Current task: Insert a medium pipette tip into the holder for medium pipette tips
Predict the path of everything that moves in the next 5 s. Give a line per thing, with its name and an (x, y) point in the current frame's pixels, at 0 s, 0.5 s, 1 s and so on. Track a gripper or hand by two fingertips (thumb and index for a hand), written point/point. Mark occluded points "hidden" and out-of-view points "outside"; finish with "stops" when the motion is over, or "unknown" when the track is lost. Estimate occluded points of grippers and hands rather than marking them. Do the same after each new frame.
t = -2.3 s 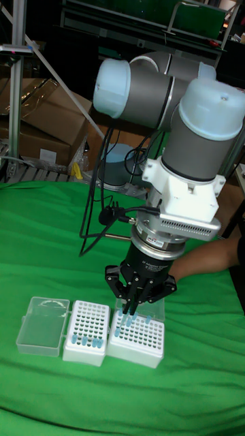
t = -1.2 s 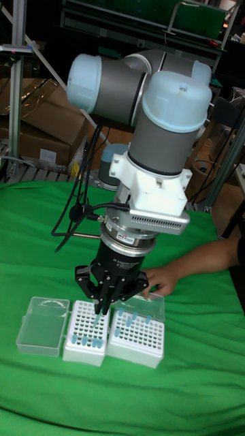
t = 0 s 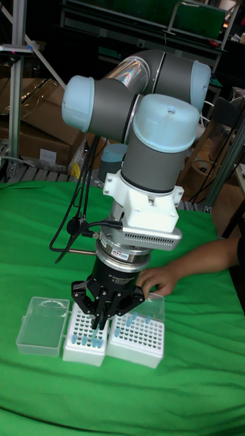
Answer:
blue pipette tip: (95, 332) (95, 333) (95, 334) (93, 337) (91, 340) (89, 342) stops
black two-finger gripper: (94, 329)/(101, 329) (94, 329)/(101, 330) (93, 330)/(101, 331) (92, 332)/(100, 333) (90, 334)/(100, 335) (91, 336)/(101, 336) (103, 336)/(113, 337) (116, 336)/(124, 337) (115, 334)/(125, 335) (115, 333)/(125, 334) (115, 335)/(123, 336)

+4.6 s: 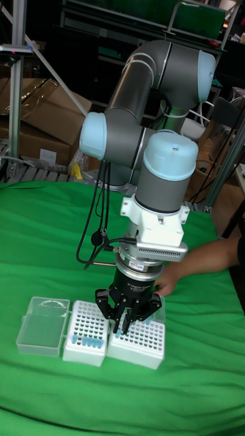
blue pipette tip: (118, 334) (118, 334) (118, 333) (119, 332) (119, 331) (120, 330) (121, 328) (122, 321) (121, 315) (109, 313) (97, 317)
blue pipette tip: hidden hidden hidden hidden (132, 322) (131, 322) (131, 322) (133, 318) (135, 316) (136, 320) (137, 321)
white tip holder box with clear lid: (138, 330) (138, 330) (138, 330) (139, 329) (139, 328) (139, 329) (139, 329) (140, 324) (142, 321) (144, 323) (144, 324)
black two-finger gripper: (115, 333)/(125, 334) (115, 336)/(123, 336) (116, 337)/(122, 338) (117, 334)/(124, 335) (119, 330)/(125, 331) (119, 328)/(126, 329) (120, 325)/(127, 326) (122, 318)/(129, 319) (122, 311)/(128, 313) (109, 310)/(116, 311) (97, 313)/(104, 314)
human hand: (154, 294)/(146, 299) (153, 294)/(146, 299) (153, 293)/(146, 299) (155, 293)/(147, 298) (156, 292)/(148, 297) (164, 304)/(154, 305) (172, 316)/(160, 313) (170, 317)/(160, 314) (169, 318)/(161, 316) (170, 320)/(162, 319) (170, 320)/(162, 320)

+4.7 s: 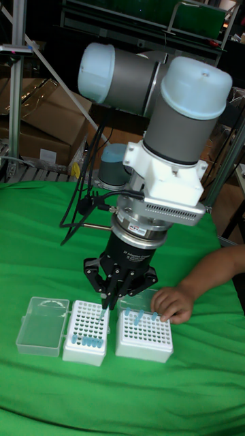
blue pipette tip: (104, 312) (92, 319) (81, 326) (84, 328) (85, 328) (84, 329) (84, 330) (83, 331) (82, 334) (81, 337) (80, 340)
black two-finger gripper: (105, 309)/(111, 310) (93, 316)/(100, 317) (81, 323)/(88, 324) (84, 325)/(91, 325) (84, 325)/(91, 326) (84, 326)/(91, 327) (83, 327)/(91, 327) (82, 328)/(90, 329) (82, 330)/(90, 330) (81, 332)/(90, 332) (81, 334)/(91, 334)

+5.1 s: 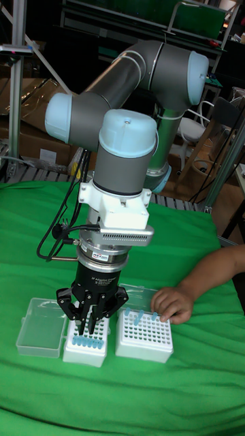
black two-finger gripper: (81, 335)/(91, 334) (97, 331)/(108, 331) (114, 328)/(124, 329) (127, 326)/(137, 328) (135, 327)/(146, 329) (136, 326)/(147, 328) (135, 325)/(146, 327) (135, 324)/(146, 326) (135, 325)/(145, 327) (135, 325)/(144, 327) (134, 325)/(142, 327)

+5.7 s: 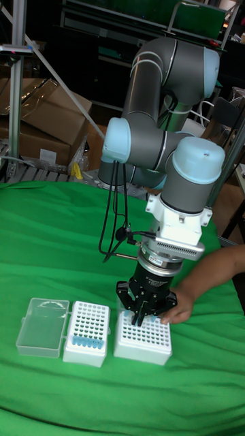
blue pipette tip: (90, 343) (90, 343) (88, 343) (80, 341) (73, 338) (69, 328) stops
blue pipette tip: (80, 341) (80, 341) (79, 340) (71, 337) (65, 332) (66, 319) stops
blue pipette tip: (136, 323) (136, 317) (133, 314) (118, 315) (103, 317) (86, 321) (84, 319) (82, 317) (82, 317) stops
white tip holder box with clear lid: (65, 331) (65, 331) (65, 331) (64, 328) (66, 324) (83, 320) stops
black two-finger gripper: (133, 325)/(139, 326) (135, 316)/(141, 317) (134, 309)/(140, 311) (119, 311)/(125, 312) (103, 313)/(110, 314) (86, 318)/(93, 318) (84, 315)/(91, 316) (82, 313)/(89, 313) (81, 313)/(88, 314) (80, 314)/(87, 315) (79, 314)/(86, 315)
human hand: (171, 321)/(162, 322) (171, 321)/(162, 322) (164, 320)/(154, 320) (130, 317)/(110, 312) (104, 314)/(77, 305) (110, 314)/(90, 303) outside outside outside outside outside

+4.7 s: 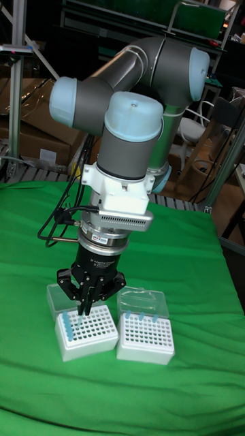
blue pipette tip: (81, 318) (80, 317) (78, 316) (76, 314) (74, 312) (73, 312) (73, 314) (72, 317) (71, 319) (71, 321) (72, 317)
black two-finger gripper: (80, 315)/(87, 315) (79, 314)/(86, 314) (77, 313)/(84, 313) (75, 311)/(82, 311) (73, 309)/(80, 309) (72, 308)/(79, 309) (72, 311)/(79, 311) (72, 313)/(80, 313) (73, 315)/(82, 315) (77, 317)/(87, 316) (94, 317)/(104, 318)
human hand: outside outside outside outside outside outside (188, 271)/(180, 264) (167, 275)/(158, 269) (134, 281)/(122, 276) (109, 286)/(95, 282) (115, 289)/(102, 284)

